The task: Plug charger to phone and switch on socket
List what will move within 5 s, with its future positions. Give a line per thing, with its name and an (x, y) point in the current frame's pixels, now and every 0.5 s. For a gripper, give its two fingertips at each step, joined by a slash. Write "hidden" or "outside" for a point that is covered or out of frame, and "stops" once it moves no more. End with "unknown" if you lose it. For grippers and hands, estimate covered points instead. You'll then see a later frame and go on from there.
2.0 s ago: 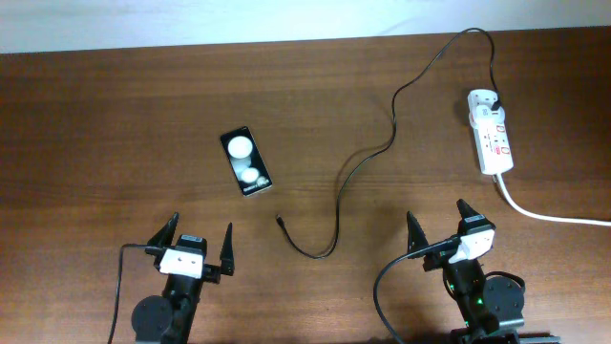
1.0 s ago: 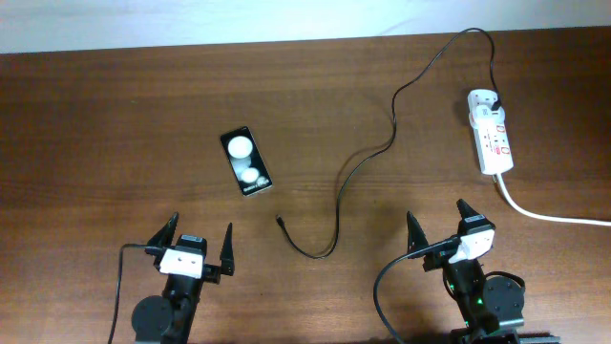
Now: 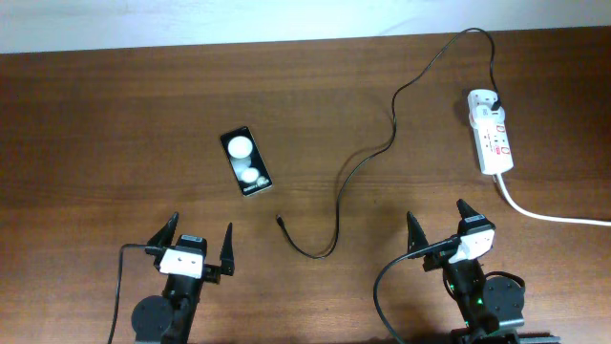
black smartphone: (246, 161) (246, 161) (246, 161) (246, 161) (246, 161) (246, 161) (246, 161) (246, 161) (249, 163) (250, 167) (250, 177)
robot's left gripper: (178, 214)/(229, 224) (178, 214)/(229, 224) (178, 214)/(229, 224) (178, 214)/(229, 224) (178, 213)/(230, 223) (156, 120)/(217, 135) (245, 151)/(245, 151) (232, 163)/(274, 158) (228, 168)/(267, 161) (236, 184)/(270, 180) (230, 173)/(270, 168)

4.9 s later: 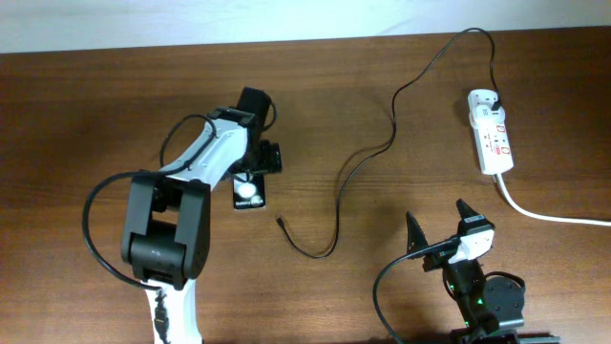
black smartphone: (248, 176) (260, 180) (262, 179) (256, 178) (264, 182) stops
robot's left gripper: (232, 176)/(273, 171) (245, 188)/(283, 184) (247, 183)/(288, 183) (243, 181)/(276, 179) (249, 184)/(289, 181) (248, 183)/(289, 181) (248, 185)/(289, 183) (247, 187)/(288, 185) (245, 182)/(286, 177) (245, 185)/(286, 179) (249, 185)/(283, 180)

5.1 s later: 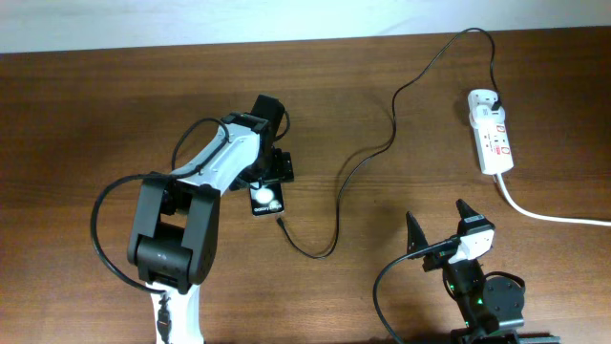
black smartphone: (264, 182) (264, 182) (264, 182) (264, 182) (264, 181) (266, 178) (268, 176) (269, 174) (272, 176) (277, 183) (279, 185)
robot's left gripper: (247, 186)/(285, 180) (245, 186)/(286, 179) (245, 186)/(286, 179) (245, 186)/(282, 180) (250, 184)/(282, 179) (255, 183)/(286, 178) (258, 177)/(285, 170) (259, 177)/(285, 170) (259, 177)/(285, 170) (266, 180)/(306, 183) (268, 182)/(304, 183)
robot's right gripper: (409, 213)/(456, 201) (409, 213)/(456, 201) (409, 213)/(456, 201) (409, 213)/(456, 201) (409, 213)/(456, 201) (409, 213)/(456, 201) (409, 213)/(456, 201) (408, 211)/(456, 192) (370, 178)/(404, 168) (363, 189)/(396, 194) (363, 190)/(396, 195)

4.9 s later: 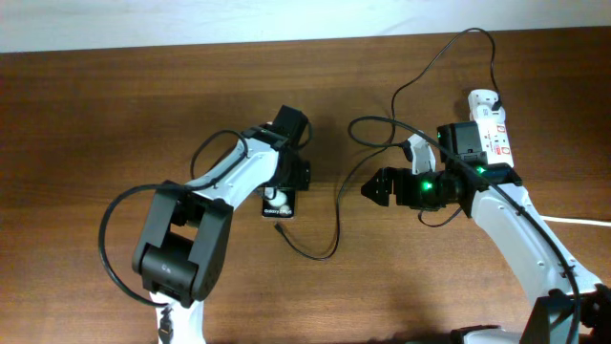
robot's left gripper: (262, 181)/(301, 182) (259, 183)/(294, 184) (259, 183)/(291, 184) (254, 186)/(293, 185) (254, 186)/(293, 185) (253, 186)/(294, 184) (253, 186)/(294, 184) (254, 188)/(290, 186) (262, 197)/(298, 193) (275, 199)/(308, 192) (243, 173)/(286, 168)
robot's right gripper: (363, 190)/(396, 195) (363, 190)/(396, 195) (363, 190)/(396, 195) (363, 190)/(396, 195) (363, 190)/(396, 195) (363, 190)/(396, 195) (363, 184)/(396, 188) (337, 203)/(374, 200) (327, 205)/(366, 202) (318, 206)/(354, 203) (350, 189)/(387, 194)

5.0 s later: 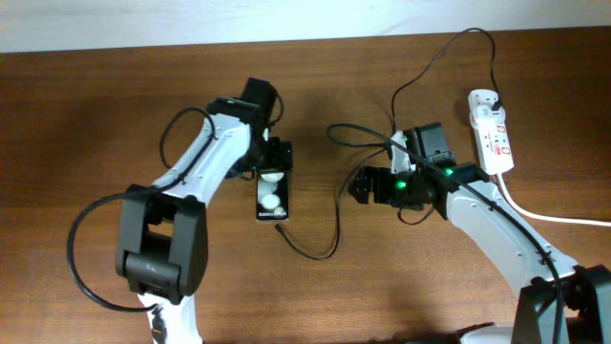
robot's left gripper: (243, 173)/(286, 168) (245, 175)/(286, 172) (246, 177)/(288, 175) (250, 184)/(291, 182) (252, 185)/(293, 184) (256, 185)/(297, 185) (256, 184)/(297, 184) (254, 185)/(296, 184) (259, 186)/(290, 185) (260, 181)/(288, 174) (268, 181)/(295, 175)

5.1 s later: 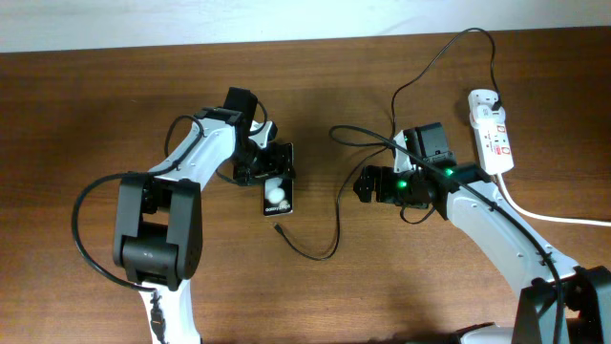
black smartphone: (278, 180) (282, 180) (289, 183) (283, 163) (277, 135) (281, 124) (283, 119) (261, 155) (259, 193) (261, 176) (253, 153)
robot's left gripper: (268, 181)/(295, 175) (271, 181)/(298, 175) (278, 185)/(304, 178) (279, 184)/(308, 174) (295, 128)/(294, 128) (290, 114)/(288, 121) (294, 116)/(294, 116) (268, 152)/(269, 152) (261, 189)/(262, 189) (262, 191)/(263, 191) (268, 152)/(269, 152)
robot's right gripper: (356, 187)/(394, 192) (332, 196)/(360, 197) (288, 192)/(299, 192) (293, 194)/(294, 194) (284, 152)/(284, 152) (287, 138)/(287, 138) (288, 139)/(289, 139) (321, 169)/(335, 176) (325, 203)/(361, 206) (327, 200)/(362, 203) (299, 229)/(332, 211)

